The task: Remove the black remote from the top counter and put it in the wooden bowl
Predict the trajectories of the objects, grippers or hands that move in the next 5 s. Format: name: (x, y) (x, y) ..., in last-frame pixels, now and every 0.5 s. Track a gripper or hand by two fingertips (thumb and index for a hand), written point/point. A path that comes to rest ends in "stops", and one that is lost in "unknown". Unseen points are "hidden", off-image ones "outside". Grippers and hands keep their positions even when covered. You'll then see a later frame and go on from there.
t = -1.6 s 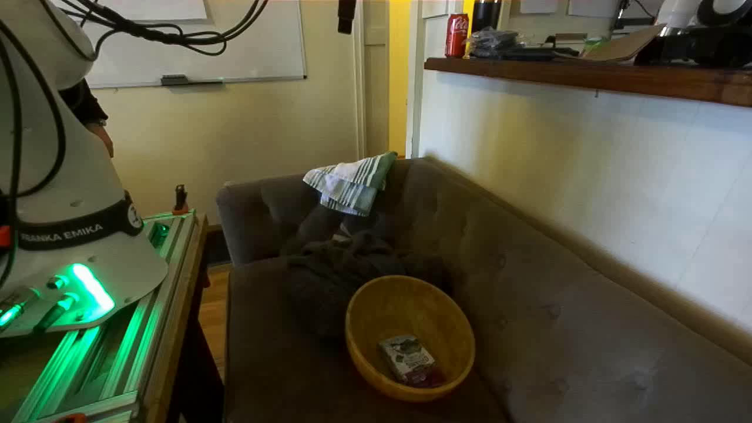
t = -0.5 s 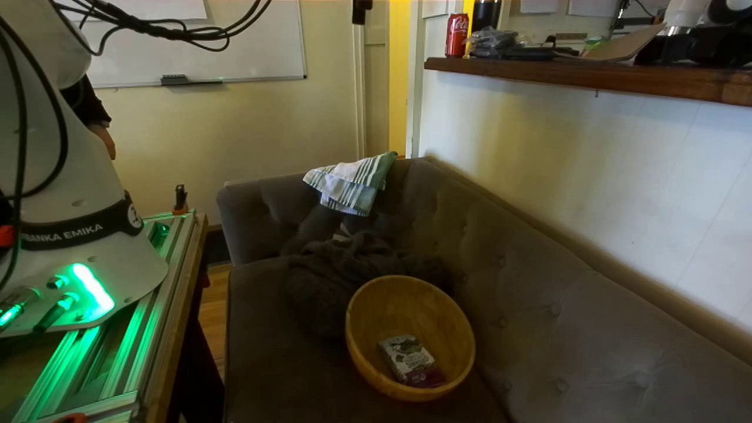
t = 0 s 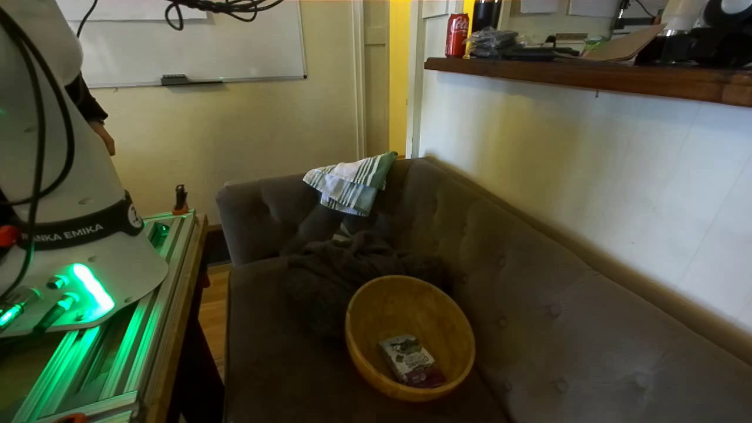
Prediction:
gripper: outside outside outside outside outside outside outside (488, 23)/(501, 13) (507, 18)/(516, 8) (504, 17)/(509, 11) (493, 33)/(496, 30)

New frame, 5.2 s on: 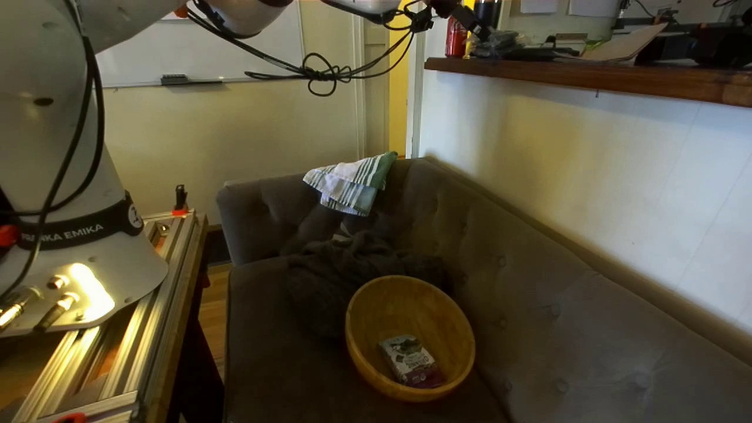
black remote: (531, 53) (531, 53) (531, 53) (531, 53) (531, 53) (531, 53) (531, 53) (531, 53) (531, 53) (531, 53) (530, 37)
gripper: (487, 35)/(489, 33) (495, 28)/(495, 27) (503, 25)/(503, 26) (497, 45)/(496, 48) (496, 50)/(497, 52) (498, 50)/(509, 52) (494, 50)/(504, 51) (493, 52)/(498, 51) (498, 52)/(501, 51) (524, 53)/(528, 49) (526, 53)/(527, 50)

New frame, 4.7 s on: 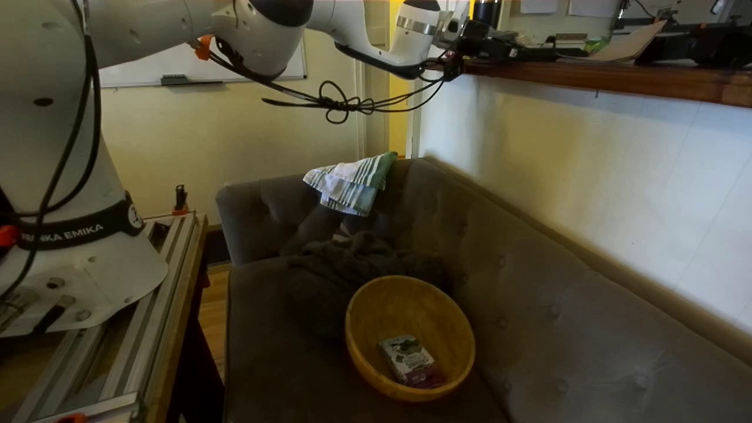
black remote: (531, 53) (529, 29) (527, 4) hidden (541, 8) (550, 5) (560, 2) (586, 2) (514, 16) (477, 51) (512, 72)
gripper: (527, 53)/(529, 50) (523, 52)/(524, 50) (514, 5)/(515, 1) outside outside (501, 2)/(519, 15) outside outside outside (472, 5)/(485, 29) (518, 50)/(526, 59)

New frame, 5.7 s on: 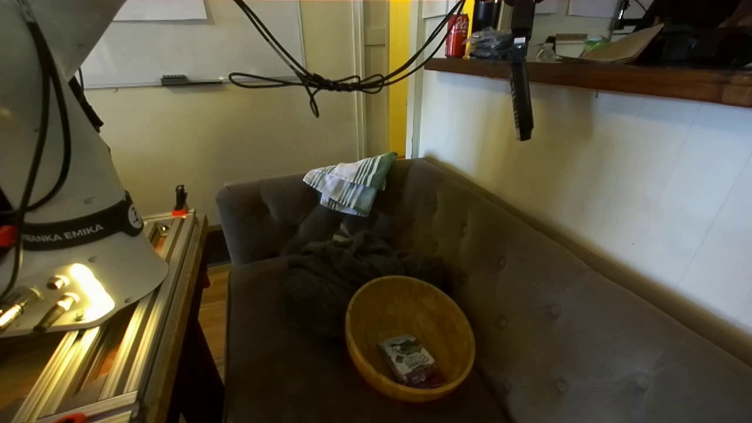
black remote: (519, 86) (553, 102) (558, 134) (512, 168) (447, 199) (405, 219) (410, 213) (411, 234) (419, 282) (409, 298) (399, 314)
white and purple snack packet: (410, 361) (410, 361) (410, 361) (410, 361) (410, 361) (410, 361) (410, 361) (410, 361) (410, 361) (396, 352) (383, 342)
human hand: outside outside outside outside outside (114, 151)/(115, 164) (121, 152)/(116, 162) (124, 151)/(118, 162) (125, 150)/(119, 161) stops
gripper: (519, 64)/(519, 74) (569, 68)/(549, 79) (589, 103)/(554, 107) (532, 156)/(508, 144) (447, 204)/(439, 182) (400, 215)/(407, 195) (405, 213)/(416, 196) (398, 233)/(411, 216) (408, 281)/(425, 263) (421, 303)/(439, 286) (411, 325)/(431, 310)

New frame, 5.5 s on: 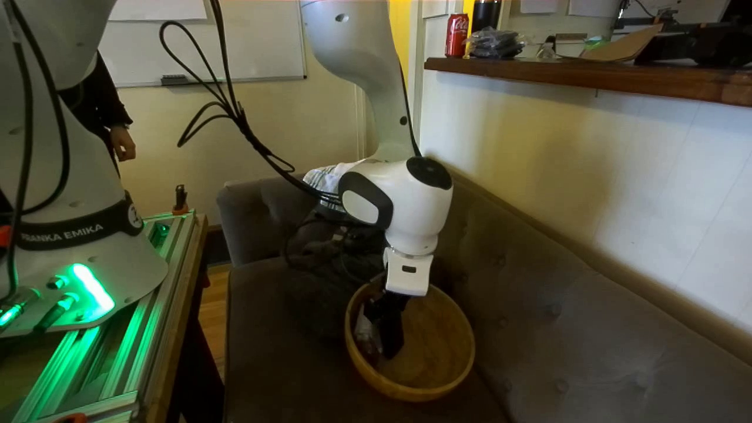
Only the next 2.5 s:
black remote: (389, 329) (397, 323) (424, 316) (429, 334) (419, 340) (411, 345)
white and purple snack packet: (370, 334) (377, 328) (398, 349) (401, 355) (396, 348) (391, 343)
gripper: (380, 323)/(399, 309) (386, 316)/(404, 302) (418, 303)/(436, 289) (415, 322)/(436, 311) (397, 322)/(420, 312) (375, 300)/(398, 291)

